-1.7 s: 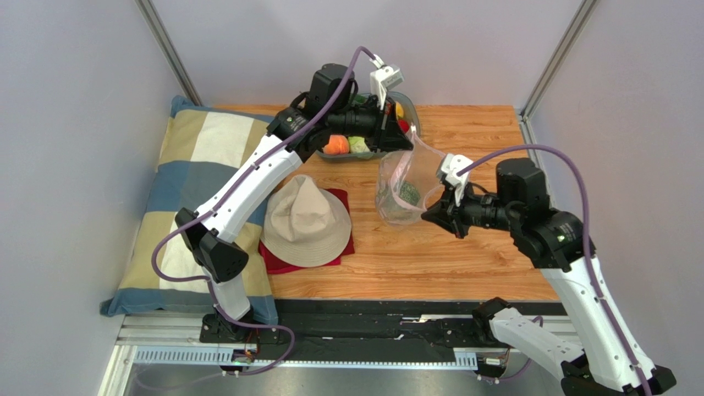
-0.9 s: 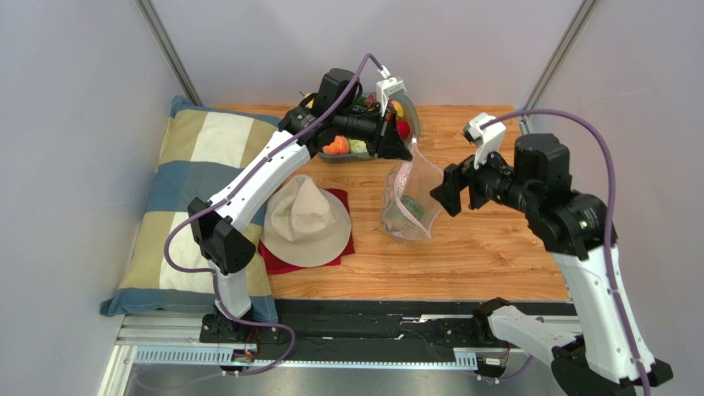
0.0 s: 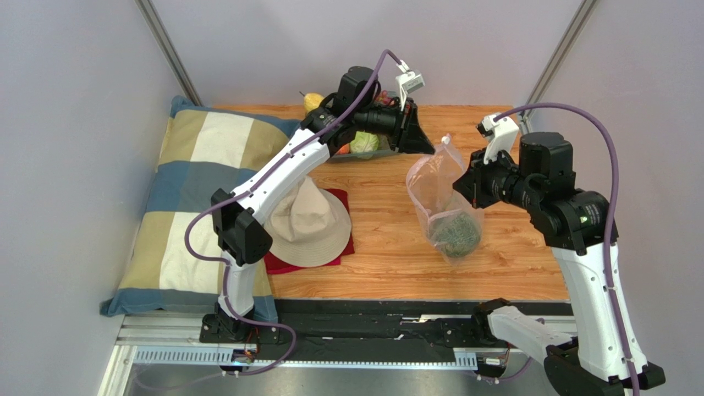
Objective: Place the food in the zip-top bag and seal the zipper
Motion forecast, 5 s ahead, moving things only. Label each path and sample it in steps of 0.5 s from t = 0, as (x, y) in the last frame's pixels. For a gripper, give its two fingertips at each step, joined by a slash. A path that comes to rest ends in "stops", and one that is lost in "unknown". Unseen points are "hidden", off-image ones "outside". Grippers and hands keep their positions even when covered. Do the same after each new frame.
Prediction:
yellow pear: (316, 106) (316, 106) (317, 106) (318, 106) (319, 107) (337, 93) (388, 114) (435, 178) (435, 211) stops
robot's left gripper: (432, 146)/(433, 149) (315, 103)/(338, 100) (294, 111)/(317, 104) (300, 108)/(323, 101) (309, 107)/(324, 103) (304, 93)/(321, 90) (401, 114)/(414, 126) (429, 158)/(440, 172) (414, 143)/(433, 163) (331, 124)/(357, 128) (322, 144)/(346, 149)
robot's right gripper: (454, 184)/(454, 184) (443, 182)/(443, 182) (442, 176)/(442, 176) (444, 175)/(444, 175) (446, 174)/(446, 174) (445, 175)/(445, 175) (449, 173)/(449, 173) (454, 174)/(454, 174) (461, 171)/(461, 171) stops

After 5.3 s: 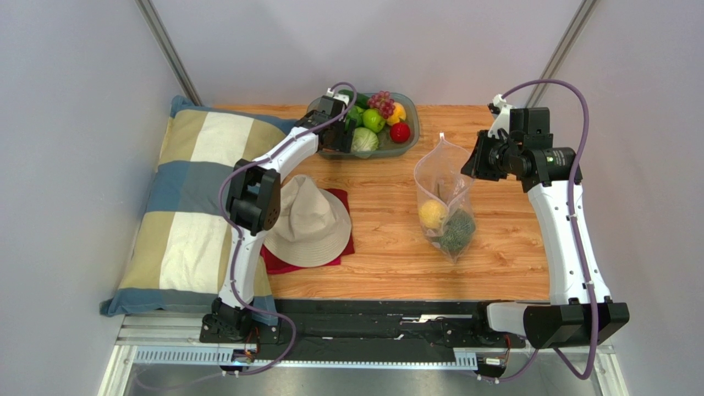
clear zip-top bag: (445, 198) (443, 198) (449, 200) (450, 197) (451, 194) (438, 193) (424, 187) stops
dark green netted melon: (454, 229) (453, 229) (454, 229) (454, 228) (456, 229) (436, 225) (400, 218) (401, 216) (408, 216) stops
yellow pear: (432, 213) (431, 213) (436, 210) (436, 208) (438, 209) (423, 211) (410, 203) (424, 198) (426, 194) stops
orange peach: hidden (355, 96) (445, 146) (449, 184) (457, 191) (437, 186) (414, 179) stops
pale green cabbage: (364, 141) (362, 142) hidden hidden hidden hidden (362, 142) (362, 142) (363, 143) (365, 141) (368, 126)
robot's left gripper: (323, 142)/(346, 147) (341, 101)/(367, 108) (430, 139)/(447, 159) (414, 142)/(437, 161) (405, 150)/(428, 166) (427, 164)/(427, 164) (409, 146)/(419, 150) (345, 114)/(372, 118) (345, 140)/(369, 142) (351, 140)/(375, 141) (359, 136)/(361, 136)

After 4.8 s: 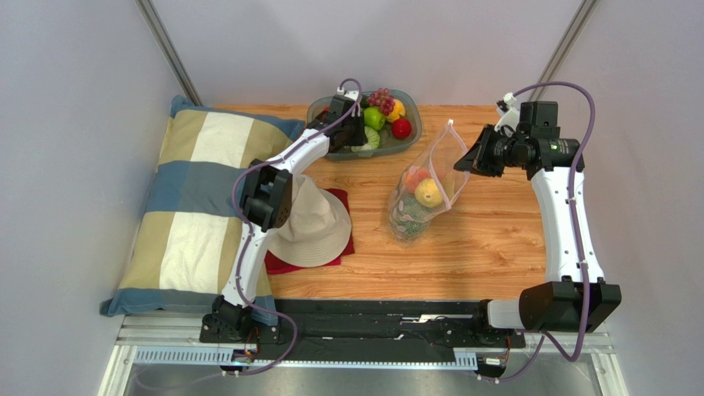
clear zip-top bag: (427, 183) (425, 182) (417, 187) (412, 186) (420, 185) (419, 190) (421, 192) (423, 192) (423, 192) (427, 194) (429, 195)
dark green netted melon: (409, 217) (410, 217) (407, 216) (405, 216) (418, 217) (419, 217) (424, 218) (428, 220) (427, 219) (431, 220) (434, 219)
pale green cabbage: (365, 140) (373, 104) (409, 116) (415, 146) (412, 158) (410, 177) (412, 181) (412, 184) (412, 185) (419, 192) (417, 194)
robot's left gripper: (359, 140)/(365, 140) (362, 108)/(363, 108) (406, 103)/(408, 105) (410, 151)/(413, 152) (399, 145)/(409, 163) (401, 149)/(410, 168) (358, 151)/(376, 155) (393, 165)/(409, 170) (396, 171)/(412, 174) (405, 181)/(419, 184) (406, 184)/(423, 187)
robot's right gripper: (456, 166)/(456, 166) (455, 166)/(455, 166) (433, 156)/(433, 156) (432, 155)/(432, 155) (432, 155)/(432, 155) (429, 157)/(429, 157) (433, 159)/(433, 159) (431, 161)/(431, 161) stops

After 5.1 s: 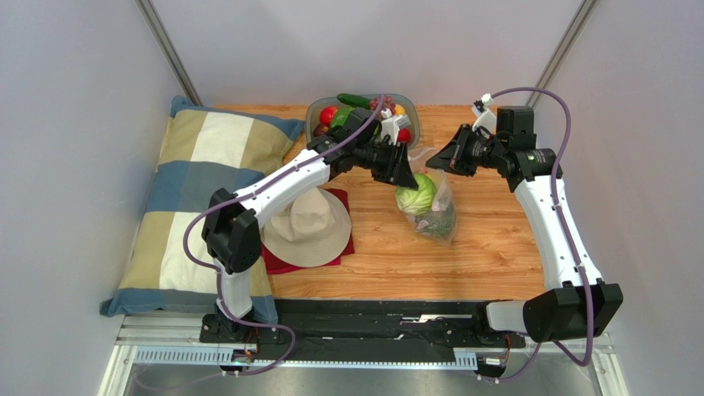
yellow pear: hidden (424, 192) (408, 196) (403, 199) (404, 203) hidden (412, 208) stops
pale green cabbage: (416, 195) (371, 167) (402, 163) (416, 168) (414, 186) (411, 198) (408, 190) (408, 188) (410, 188) (410, 188) (420, 199)
robot's left gripper: (410, 186)/(417, 188) (366, 164)/(366, 164) (391, 142)/(391, 142) (399, 175)/(399, 175) (409, 174)/(409, 175) (409, 198)/(410, 201) (367, 168)/(378, 177) (376, 181)/(383, 180) (385, 187)/(389, 186) (388, 192)/(388, 192) (391, 171)/(391, 171)

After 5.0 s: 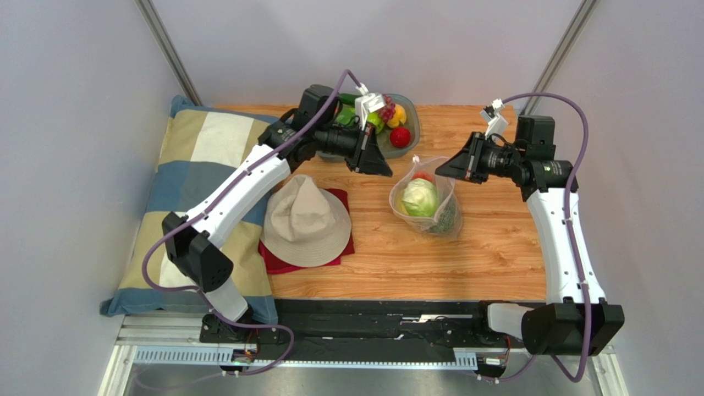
clear zip-top bag: (427, 198) (424, 202) (421, 200) (411, 201) (408, 192) (410, 192) (411, 192) (410, 192) (402, 191) stops
dark green netted melon: (439, 216) (436, 227) (433, 228) (394, 230) (391, 226) stops
yellow pear: (410, 202) (406, 206) (406, 202) (386, 200) (389, 190) (391, 191) (393, 191) (389, 191) stops
orange peach: (424, 183) (421, 189) (422, 187) (400, 189) (408, 187) (407, 186) (408, 187) (404, 185) (402, 184) (400, 185) hidden
pale green cabbage: (419, 198) (429, 211) (431, 210) (414, 215) (408, 209) (413, 211) (416, 211) (412, 209) (406, 208) stops
green bell pepper: (343, 122) (343, 122) hidden hidden (343, 122) (343, 122) (343, 122) (339, 119) (371, 94) (394, 135) (407, 163)
robot's left gripper: (392, 173)/(392, 173) (379, 176)/(394, 188) (396, 186)/(396, 186) (398, 182)/(398, 182) (348, 131)/(369, 140) (329, 114)/(349, 129) (330, 117)/(348, 132) (337, 123)/(348, 131) (351, 82)/(363, 94) (385, 150)/(393, 162) (376, 132)/(395, 150)
robot's right gripper: (437, 170)/(437, 170) (442, 170)/(442, 170) (442, 170)/(442, 170) (447, 174)/(454, 175) (447, 174)/(447, 174) (447, 171)/(447, 171) (445, 171)/(445, 171) (444, 168)/(444, 168) (431, 164)/(431, 164) stops

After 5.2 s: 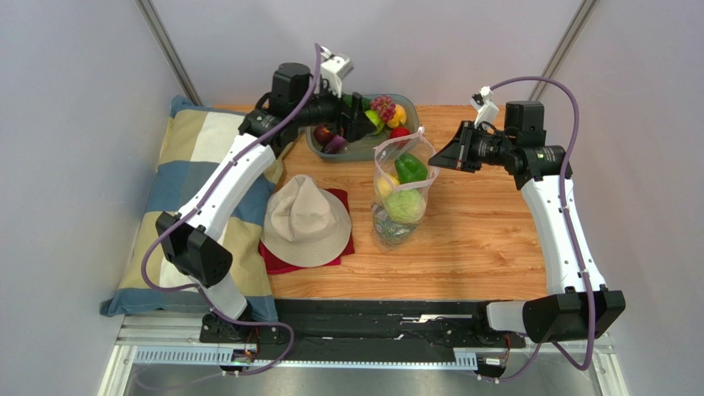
dark red apple: (323, 133) (323, 133) (323, 133) (327, 121) (337, 91) (388, 119) (392, 172) stops
bunch of red grapes: (383, 108) (383, 108) (383, 108) (382, 115) (381, 135) stops
robot's left gripper: (355, 114)/(375, 127) (317, 115)/(339, 122) (315, 125)/(334, 134) (321, 128)/(331, 133) (323, 93)/(335, 98) (390, 110)/(398, 119) (365, 109)/(384, 117) (321, 121)/(342, 126) (323, 125)/(341, 133) (328, 133)/(343, 140) (333, 144)/(338, 147)

